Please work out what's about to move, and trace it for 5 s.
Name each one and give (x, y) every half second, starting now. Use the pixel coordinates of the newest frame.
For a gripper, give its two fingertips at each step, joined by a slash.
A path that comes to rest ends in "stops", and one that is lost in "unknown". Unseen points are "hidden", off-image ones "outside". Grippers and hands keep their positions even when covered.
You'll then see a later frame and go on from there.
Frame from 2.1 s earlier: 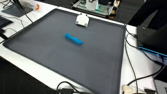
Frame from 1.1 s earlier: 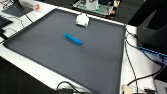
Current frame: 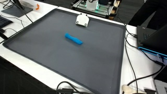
gripper: (83, 0)/(86, 2) (86, 4)/(87, 7) (86, 9)/(87, 13) (86, 13)/(86, 17) (84, 15)/(84, 20) (85, 16)/(84, 20) (84, 16)/(83, 21) (84, 17)/(82, 21) (84, 17)/(82, 21) (84, 18)/(83, 22) (84, 18)/(83, 22)

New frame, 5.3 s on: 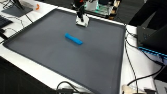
white dough scraper: (82, 20) (82, 20) (82, 20) (81, 19) (81, 14) (80, 6) (79, 14) (77, 24) (76, 31) stops
gripper: (84, 19)/(83, 22) (84, 20)/(83, 21) (83, 21)/(83, 21) (82, 20)/(82, 20) (82, 14)/(82, 14) (82, 6)/(82, 6) (81, 15)/(82, 16) (79, 24)/(79, 24) (78, 28)/(78, 28) stops

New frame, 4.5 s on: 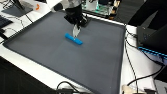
white dough scraper: (76, 32) (77, 32) (78, 36) (78, 38) (78, 40) (77, 41) stops
gripper: (77, 28)/(78, 28) (78, 29)/(78, 29) (79, 32)/(79, 32) (79, 35)/(80, 36) (79, 37)/(80, 37) (78, 38)/(79, 38) stops

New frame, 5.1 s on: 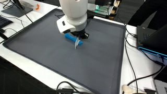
white dough scraper: (78, 42) (78, 40) (78, 38) (76, 36) (74, 35) (73, 36) (72, 37) (73, 38) stops
gripper: (79, 38)/(79, 39) (79, 37)/(80, 37) (80, 35)/(80, 35) (78, 33)/(79, 33) (75, 31)/(76, 31) (74, 33)/(75, 33) (74, 34)/(75, 34) (74, 35)/(75, 35) stops

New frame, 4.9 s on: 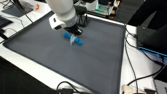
white dough scraper: (73, 39) (74, 37) (75, 35) (74, 33) (72, 33) (70, 34) (71, 35) (71, 35) (71, 35) (72, 35) (72, 34)
gripper: (75, 35)/(75, 36) (76, 34)/(77, 34) (77, 32)/(77, 32) (75, 29)/(75, 29) (72, 29)/(73, 29) (72, 31)/(73, 31) (73, 31)/(73, 32) (73, 32)/(73, 32) (73, 32)/(74, 32) (74, 31)/(74, 32) (75, 30)/(75, 31)

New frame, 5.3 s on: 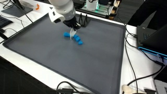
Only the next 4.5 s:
white dough scraper: (73, 33) (71, 32) (68, 31) (67, 33) (67, 34) (67, 34) (68, 35) (68, 34) (69, 33) (70, 31)
gripper: (74, 30)/(75, 30) (72, 28)/(73, 28) (70, 28)/(71, 29) (69, 30)/(69, 30) (68, 31)/(69, 31) (69, 31)/(69, 32) (69, 32)/(70, 32) (70, 31)/(70, 31) (70, 30)/(71, 30) (71, 28)/(71, 28)

